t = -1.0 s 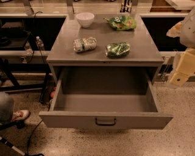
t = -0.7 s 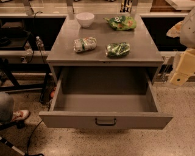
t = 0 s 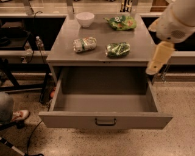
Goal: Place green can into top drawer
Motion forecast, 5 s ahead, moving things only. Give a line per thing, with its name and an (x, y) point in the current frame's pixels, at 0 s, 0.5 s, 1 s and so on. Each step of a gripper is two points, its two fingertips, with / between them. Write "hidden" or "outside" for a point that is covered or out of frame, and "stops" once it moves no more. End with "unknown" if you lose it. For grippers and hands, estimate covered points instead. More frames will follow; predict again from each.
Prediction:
green can: (118, 50) (118, 50) (118, 50) (118, 50) (118, 50) (118, 52) (119, 54) (119, 55) (120, 57) (127, 57) (127, 61)
robot gripper: (150, 73)/(149, 29) (139, 66)/(139, 28) (132, 64)/(132, 29) (127, 64)/(126, 32) (123, 65)/(120, 35) (121, 66)/(119, 40) (119, 67)/(117, 45) (117, 67)/(116, 50) (117, 66)/(116, 55) (123, 66)/(122, 54) (123, 70)/(122, 59)

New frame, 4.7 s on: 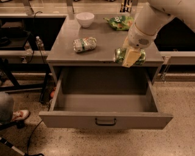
green can: (130, 56) (126, 64) (122, 71) (116, 82) (109, 83) (109, 84) (107, 86) (106, 89) (105, 92) stops
robot gripper: (126, 66)/(124, 54) (121, 73)/(121, 61) (117, 79)/(117, 68) (109, 89)/(111, 80) (103, 90)/(105, 81) (102, 90)/(105, 81) (101, 91)/(104, 83) (99, 94)/(102, 86) (97, 96)/(101, 90) (96, 97)/(101, 89) (94, 99)/(101, 87)

